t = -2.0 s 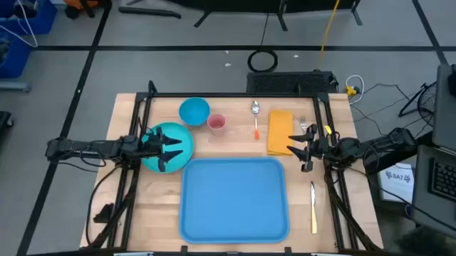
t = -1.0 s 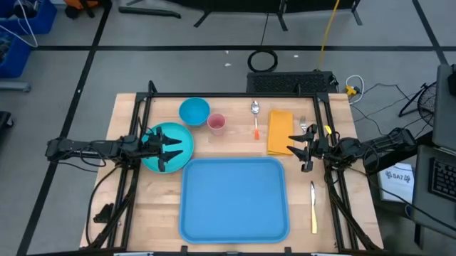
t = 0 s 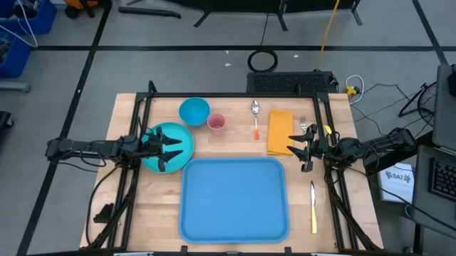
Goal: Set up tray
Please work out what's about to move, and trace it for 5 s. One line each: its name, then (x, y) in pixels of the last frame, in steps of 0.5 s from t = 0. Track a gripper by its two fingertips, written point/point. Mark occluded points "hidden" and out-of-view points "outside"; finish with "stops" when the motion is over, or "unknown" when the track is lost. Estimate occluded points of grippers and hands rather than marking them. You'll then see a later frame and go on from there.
pink cup: (217, 124) (217, 124) (217, 124) (217, 124) (217, 124) (217, 124) (217, 124) (217, 124) (217, 125) (215, 133) (204, 157)
robot's left gripper: (182, 142)/(183, 151) (182, 142)/(183, 151) (180, 133)/(183, 143) (175, 128)/(178, 138) (180, 115)/(185, 121) (201, 110)/(207, 114) (209, 117)/(215, 121) (208, 116)/(215, 120) (211, 119)/(212, 119) (213, 120)/(213, 120) (194, 152)/(194, 152)

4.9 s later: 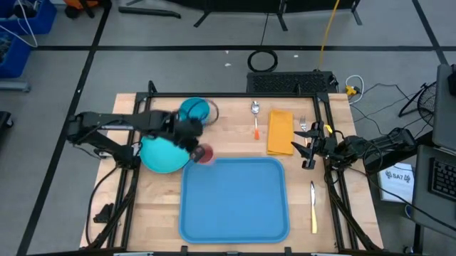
pink cup: (204, 154) (201, 167) stops
robot's left gripper: (198, 146)/(198, 146) (196, 159)/(196, 160) (196, 159)/(196, 159) (193, 154)/(197, 159) (171, 154)/(175, 158) (166, 167)/(169, 172) (164, 164)/(169, 172) (164, 165)/(170, 173) (166, 171)/(168, 174) (170, 172)/(170, 172) (170, 167)/(170, 167)

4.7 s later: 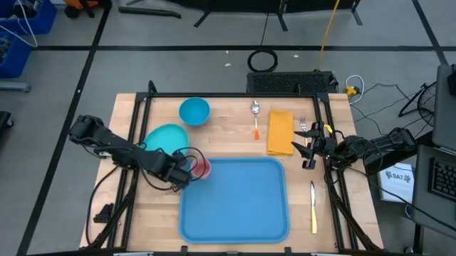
teal plate: (165, 147) (168, 137) (185, 137) (224, 151) (234, 181) (231, 196) (227, 206) (231, 207) stops
robot's left gripper: (170, 170)/(170, 170) (176, 163)/(176, 163) (188, 156)/(188, 156) (221, 175)/(221, 176) (227, 210)/(227, 210) (218, 227)/(218, 227) (214, 233)/(214, 234) (221, 241)/(221, 241) (223, 233)/(223, 233) (225, 227)/(224, 231) (232, 213)/(231, 219)

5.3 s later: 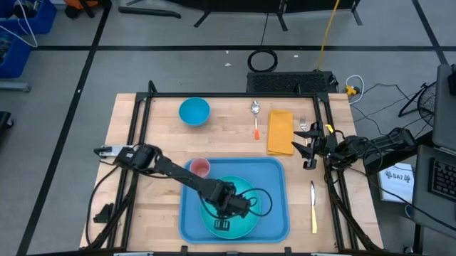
teal plate: (230, 207) (227, 210) (223, 211) (218, 211) (214, 212) stops
blue bowl: (195, 112) (195, 112) (195, 112) (195, 112) (195, 112) (195, 112) (195, 112) (195, 112) (195, 112) (199, 128) (203, 144)
robot's left gripper: (229, 210)/(229, 210) (222, 215)/(222, 215) (214, 216)/(214, 216) (212, 218)/(212, 219) (221, 187)/(221, 189) (182, 109)/(183, 110) (176, 101)/(179, 102) (175, 109)/(181, 111) (179, 112)/(184, 114) (181, 110)/(181, 110) (193, 114)/(193, 114)

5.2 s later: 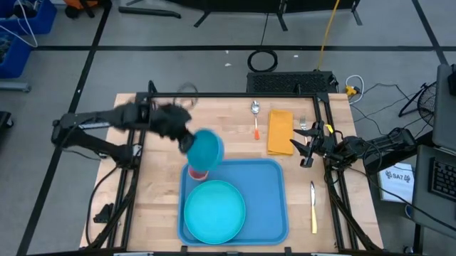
blue bowl: (204, 150) (207, 169) (210, 188) (212, 206) (213, 212) stops
robot's left gripper: (197, 137)/(197, 137) (208, 191)/(208, 191) (204, 199)/(204, 200) (206, 197)/(206, 197) (206, 197)/(206, 197) (204, 195)/(206, 199) (213, 181)/(214, 186) (206, 150)/(207, 155) (194, 133)/(194, 137) (189, 129)/(189, 133) (186, 129)/(186, 133)
robot's right gripper: (290, 140)/(293, 132) (291, 139)/(294, 131) (291, 140)/(294, 131) (291, 140)/(294, 131) (291, 140)/(294, 131) (291, 142)/(293, 133) (291, 142)/(293, 133) (291, 137)/(294, 129) (301, 129)/(304, 122) (307, 123)/(312, 119) (303, 132)/(308, 129)

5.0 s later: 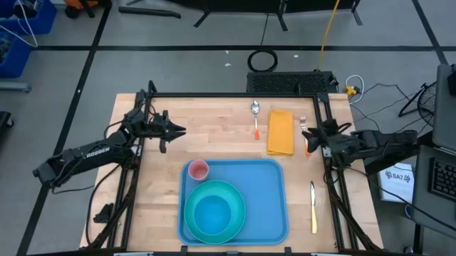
folded orange napkin: (281, 132) (281, 132) (280, 132) (280, 132) (279, 135) (279, 135) (279, 135) (276, 134) (272, 145) (269, 163) (266, 176)
robot's right gripper: (303, 131)/(308, 128) (299, 142)/(304, 140) (287, 149)/(292, 147) (285, 152)/(290, 150) (285, 156)/(289, 155) (285, 157)/(290, 156) (284, 150)/(290, 148) (283, 147)/(283, 147) (272, 157)/(272, 157) (271, 174)/(271, 174) (272, 196)/(272, 196)

